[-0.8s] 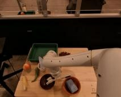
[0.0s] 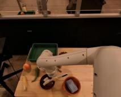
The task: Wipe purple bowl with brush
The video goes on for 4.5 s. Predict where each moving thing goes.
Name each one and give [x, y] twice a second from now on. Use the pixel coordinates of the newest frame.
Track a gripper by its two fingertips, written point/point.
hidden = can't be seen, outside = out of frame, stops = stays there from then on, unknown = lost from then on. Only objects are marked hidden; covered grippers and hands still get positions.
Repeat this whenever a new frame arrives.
white dish brush: [54, 79] [55, 79] [57, 78] [56, 77] [53, 77] [54, 81] [57, 80] [56, 78] [53, 78] [51, 79]
robot's right gripper: [57, 81]/[56, 80] [58, 82]/[58, 81] [60, 81]/[60, 80] [59, 78]/[59, 77] [55, 78]/[55, 77] [57, 83]/[57, 82] [61, 83]/[61, 82] [60, 79]/[60, 79] [55, 79]/[55, 78] [55, 80]/[55, 79]

